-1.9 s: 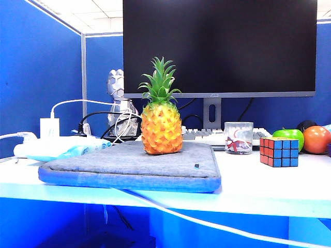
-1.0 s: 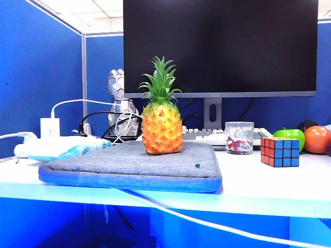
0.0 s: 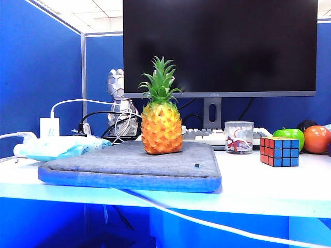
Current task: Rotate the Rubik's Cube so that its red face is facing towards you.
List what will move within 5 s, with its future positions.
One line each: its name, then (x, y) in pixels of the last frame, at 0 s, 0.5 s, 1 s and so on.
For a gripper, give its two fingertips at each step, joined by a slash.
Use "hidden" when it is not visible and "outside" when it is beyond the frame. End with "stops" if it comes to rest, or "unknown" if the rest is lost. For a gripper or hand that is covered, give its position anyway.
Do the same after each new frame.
Rubik's Cube: (279, 152) (279, 152) (279, 152) (279, 152) (279, 152) (279, 152) (280, 152) (280, 151) (280, 151) (283, 151) (291, 153)
robot's left gripper: outside outside (178, 26)/(184, 16) (214, 77)/(242, 62) (237, 111)/(261, 116) (264, 108)/(291, 111) (264, 137)/(291, 145) (262, 131)/(289, 140) (263, 145)/(291, 151) (270, 143)/(288, 147) (278, 145)/(293, 150)
robot's right gripper: outside outside outside outside outside outside outside (327, 103)/(328, 105) (327, 101)/(328, 104) stops

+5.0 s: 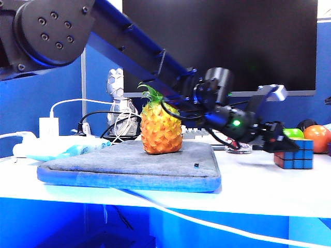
Rubik's Cube: (293, 153) (264, 145) (274, 133) (285, 136) (287, 153) (279, 152) (279, 152) (279, 152) (277, 152) (272, 151) (270, 151)
robot's left gripper: (280, 145)/(296, 150) (256, 135)/(265, 136) (274, 117)/(278, 115) (270, 149)/(279, 154) (270, 146)/(282, 153) (260, 142)/(283, 144) (254, 112)/(280, 107) (227, 126)/(255, 124) (228, 149)/(256, 150) (241, 136)/(269, 133) (240, 126)/(269, 124)
robot's right gripper: (327, 100)/(327, 102) (325, 96)/(326, 99) (323, 89)/(323, 92) (321, 86)/(321, 89) (320, 85)/(321, 88) (317, 85)/(319, 97) (320, 134)/(321, 135) (303, 146)/(304, 147) (296, 145)/(297, 146) (279, 142)/(280, 143) (263, 125)/(264, 126)

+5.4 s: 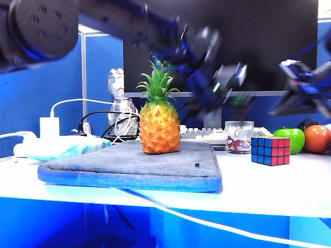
Rubik's Cube: (270, 151) (270, 151) (273, 151) (277, 152) (278, 153) (278, 154) (278, 154) (278, 154) (277, 154) (275, 153) (273, 153)
robot's left gripper: (215, 126)/(242, 130) (207, 132)/(235, 132) (223, 147)/(252, 146) (227, 145)/(257, 142) (237, 148)/(266, 142) (220, 143)/(248, 146) (222, 138)/(252, 137) (235, 138)/(266, 136) (238, 152)/(268, 152) (229, 150)/(258, 152) (228, 148)/(258, 151)
robot's right gripper: (274, 114)/(275, 114) (311, 130)/(312, 130) (304, 138)/(305, 139) (294, 146)/(295, 147) (281, 146)/(282, 147) (282, 144)/(283, 145) (282, 143)/(283, 144) (282, 145)/(283, 146) (283, 148)/(284, 149) (285, 144)/(286, 145) (288, 146)/(289, 148)

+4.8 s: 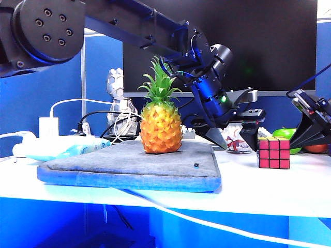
robot's left gripper: (228, 149)/(257, 152) (227, 147)/(257, 151) (214, 112)/(237, 114) (266, 51)/(267, 51) outside (118, 20)/(118, 20) (135, 37)/(136, 37) outside (168, 6)/(169, 5) (161, 79)/(161, 79) (164, 78)/(164, 78)
robot's right gripper: (287, 145)/(288, 146) (289, 132)/(314, 155) (303, 99)/(304, 100) (327, 46)/(328, 47) outside outside outside outside outside outside outside

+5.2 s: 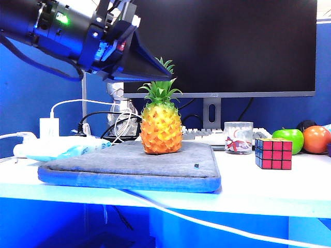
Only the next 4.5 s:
robot's left gripper: (167, 78)/(167, 78) (167, 76)/(167, 76) (156, 77)/(156, 77) outside outside (4, 71)/(4, 71) outside outside outside outside

